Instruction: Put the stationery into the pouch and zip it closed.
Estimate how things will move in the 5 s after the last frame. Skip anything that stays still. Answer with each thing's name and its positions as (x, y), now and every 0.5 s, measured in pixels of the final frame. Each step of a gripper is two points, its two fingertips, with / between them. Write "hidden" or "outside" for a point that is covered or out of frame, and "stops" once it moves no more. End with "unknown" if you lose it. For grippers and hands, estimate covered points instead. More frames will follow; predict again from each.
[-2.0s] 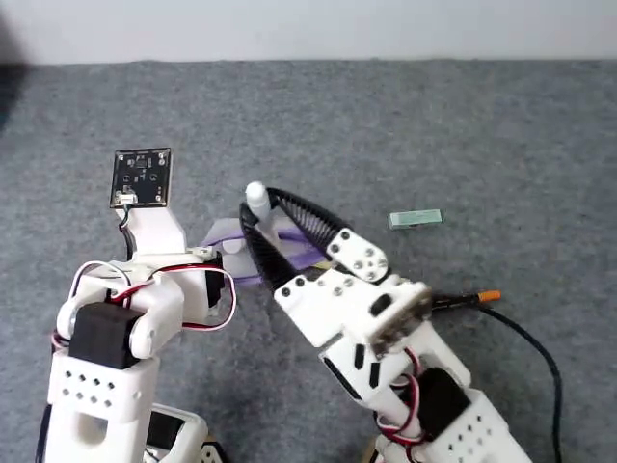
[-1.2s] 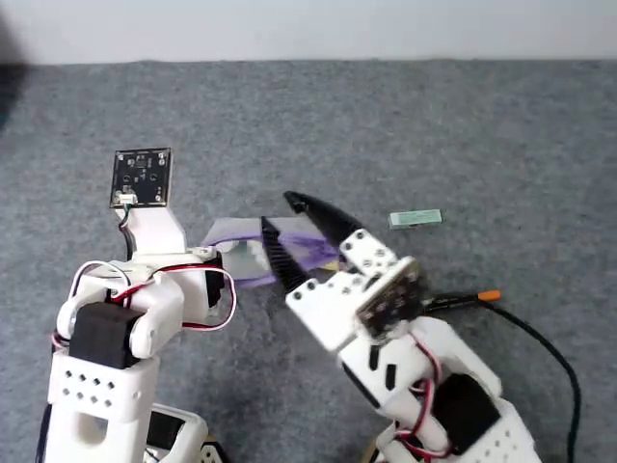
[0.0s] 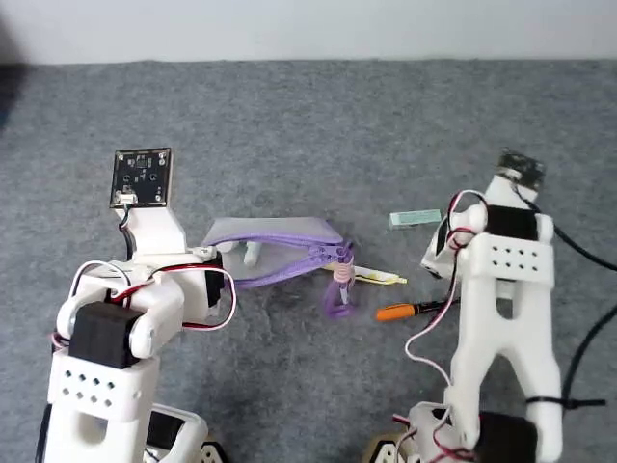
orange and black marker: (439, 305) (439, 305) (437, 311) (421, 308) (385, 279) (305, 219) (274, 232) (261, 242) (258, 249) (256, 255) (256, 255)
right gripper: (443, 274)/(474, 258) (458, 303)/(486, 285) (459, 303)/(478, 291) (438, 277)/(450, 273) (388, 228)/(405, 227) (308, 176)/(331, 170) (263, 211)/(282, 197) (272, 219)/(296, 205) (317, 210)/(353, 202) (356, 203)/(402, 199) (370, 203)/(415, 199)

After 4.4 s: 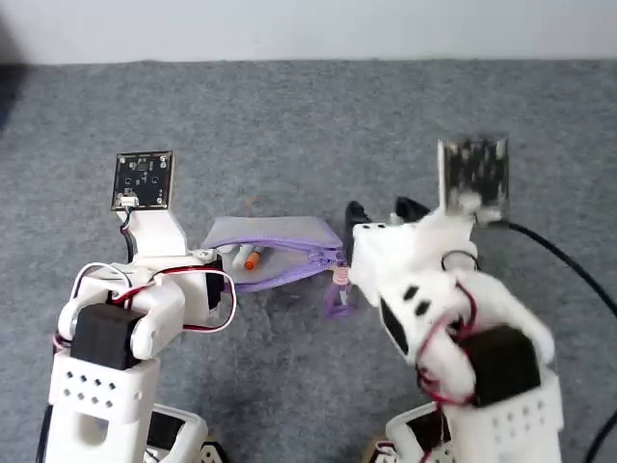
mint green eraser: (415, 219) (415, 219) (415, 219) (415, 217) (415, 215) (415, 215) (406, 216) (358, 218) (310, 220) (279, 224) (273, 231)
right gripper: (353, 203)/(399, 199) (367, 203)/(412, 199) (382, 203)/(426, 200) (394, 211)/(430, 204) (402, 217)/(430, 208) (406, 214)/(429, 208) (398, 212)/(419, 208) (347, 215)/(370, 205) (295, 217)/(321, 202) (262, 223)/(288, 203) (256, 232)/(276, 209)

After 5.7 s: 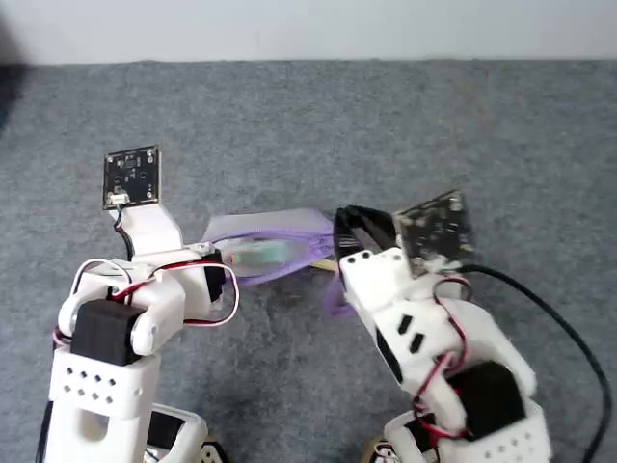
clear purple zipper pouch: (270, 246) (255, 245) (235, 241) (217, 237) (217, 237) (218, 239) (232, 244) (254, 248) (268, 235) (271, 228) (271, 228)
white glue stick: (241, 247) (221, 244) (204, 240) (193, 237) (193, 237) (193, 239) (200, 245) (217, 248) hidden hidden hidden
orange and black marker: (244, 255) (235, 249) (219, 245) (204, 242) (204, 242) (204, 243) (210, 249) (228, 251) (239, 241) (242, 236) (242, 236)
mint green eraser: (262, 254) hidden hidden hidden hidden hidden hidden hidden (268, 229) hidden hidden
yellow pen: (347, 269) (347, 269) (347, 269) (347, 269) hidden (355, 276) (369, 258) (368, 237) (316, 193) (259, 167) (256, 190)
left gripper: (211, 256)/(218, 258) (193, 252)/(200, 255) (173, 249)/(180, 252) (158, 248)/(165, 251) (158, 248)/(165, 251) (159, 250)/(165, 253) (172, 255)/(179, 258) (194, 259)/(201, 261) (206, 240)/(212, 243) (207, 231)/(214, 233) (207, 231)/(214, 233)
right gripper: (338, 210)/(350, 206) (355, 243)/(367, 238) (345, 261)/(365, 252) (325, 273)/(355, 257) (324, 275)/(345, 261) (338, 267)/(351, 259) (354, 237)/(366, 232) (352, 220)/(371, 214) (301, 191)/(324, 183) (245, 165)/(266, 154) (243, 189)/(261, 176)

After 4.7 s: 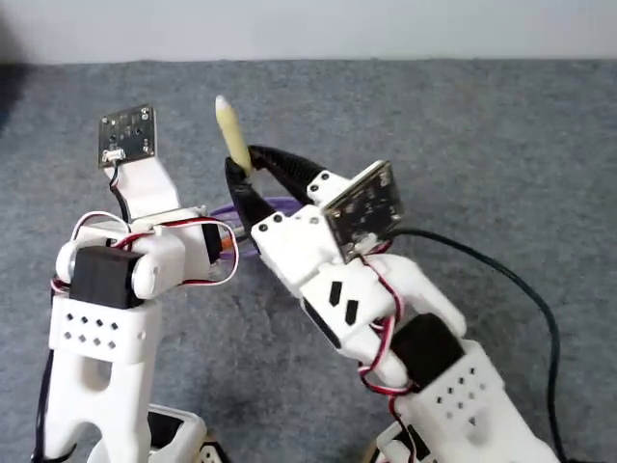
clear purple zipper pouch: (271, 228) (271, 229) (271, 228) (271, 228) (270, 219) (270, 220) (270, 220) (269, 218) (260, 223) (257, 220) (255, 216)
orange and black marker: (242, 236) (242, 236) (242, 236) (242, 235) hidden hidden hidden hidden (225, 245) (224, 242) (224, 238)
mint green eraser: hidden hidden hidden (273, 226) (274, 210) (274, 212) (274, 212) (273, 209) (262, 217) (259, 213) (256, 206)
yellow pen: (243, 164) (263, 203) (262, 218) (261, 234) (263, 221) (264, 224) (264, 224) (263, 220) (254, 226) (250, 223) (248, 218)
right gripper: (228, 159)/(250, 148) (250, 204)/(267, 191) (290, 218)/(316, 204) (330, 231)/(364, 216) (334, 239)/(368, 231) (331, 222)/(364, 216) (333, 218)/(365, 209) (330, 211)/(361, 200) (323, 226)/(352, 210) (318, 220)/(344, 205) (313, 210)/(337, 196)

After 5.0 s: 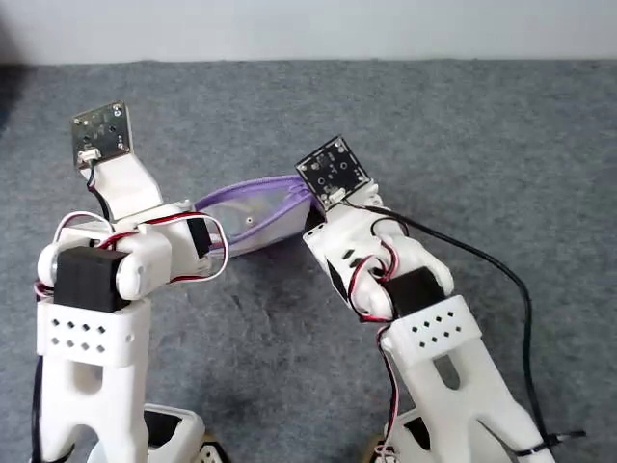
clear purple zipper pouch: (255, 216) (254, 216) (257, 222) (257, 222) (257, 222) (262, 222) (270, 223) (276, 217) (271, 214) (267, 220) (262, 223)
orange and black marker: (224, 238) (224, 239) (225, 244) (225, 244) (225, 244) (230, 245) (239, 247) hidden (246, 241) (245, 244) (247, 250)
mint green eraser: (256, 206) (255, 208) (258, 220) (258, 220) (258, 220) (262, 224) (267, 230) (272, 231) (269, 229) (266, 233) (264, 236)
yellow pen: (248, 218) (246, 219) (247, 228) (247, 229) (247, 229) (250, 232) (256, 237) hidden (260, 228) (256, 234) (256, 241)
left gripper: (197, 225)/(203, 228) (197, 225)/(203, 228) (197, 225)/(203, 228) (197, 225)/(203, 228) (197, 225)/(203, 228) (199, 229)/(212, 232) (204, 235)/(225, 240) (191, 246)/(273, 240) (136, 241)/(224, 229) (107, 241)/(190, 210) (159, 251)/(240, 231)
right gripper: (313, 210)/(337, 196) (315, 213)/(341, 200) (329, 244)/(357, 228) (324, 245)/(355, 228) (305, 233)/(337, 218) (302, 226)/(332, 213) (312, 223)/(337, 212) (329, 213)/(351, 204) (331, 198)/(352, 191) (326, 190)/(346, 182) (307, 186)/(327, 174)

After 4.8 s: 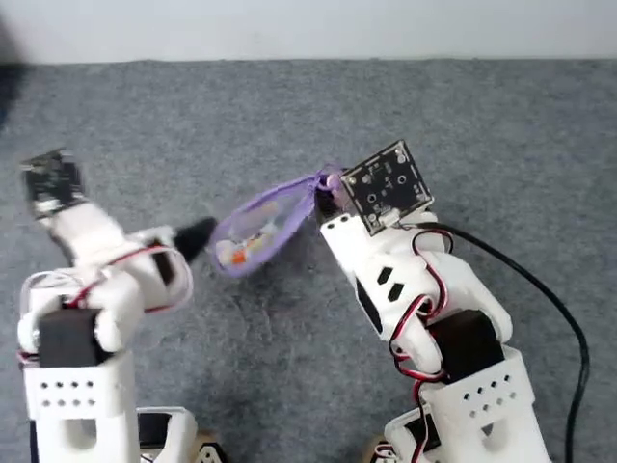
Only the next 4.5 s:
clear purple zipper pouch: (264, 225) (259, 221) (252, 217) (197, 182) (144, 171) (143, 185) stops
white glue stick: (229, 248) hidden hidden hidden (189, 178) (174, 185) stops
orange and black marker: (247, 250) hidden hidden hidden (167, 184) (152, 198) stops
mint green eraser: (264, 236) hidden hidden hidden hidden (148, 224) stops
yellow pen: (256, 241) hidden hidden hidden (175, 179) (158, 190) stops
left gripper: (135, 247)/(215, 220) (194, 258)/(276, 247) (224, 259)/(306, 247) (211, 249)/(291, 220) (194, 250)/(275, 228) (135, 255)/(205, 226) (99, 251)/(160, 214) (97, 239)/(155, 204) (96, 234)/(150, 202) (101, 230)/(128, 212)
right gripper: (319, 188)/(338, 179) (290, 184)/(310, 166) (277, 189)/(297, 165) (283, 203)/(297, 188) (282, 206)/(292, 199) (291, 210)/(299, 205) (299, 212)/(307, 207) (304, 210)/(313, 204) stops

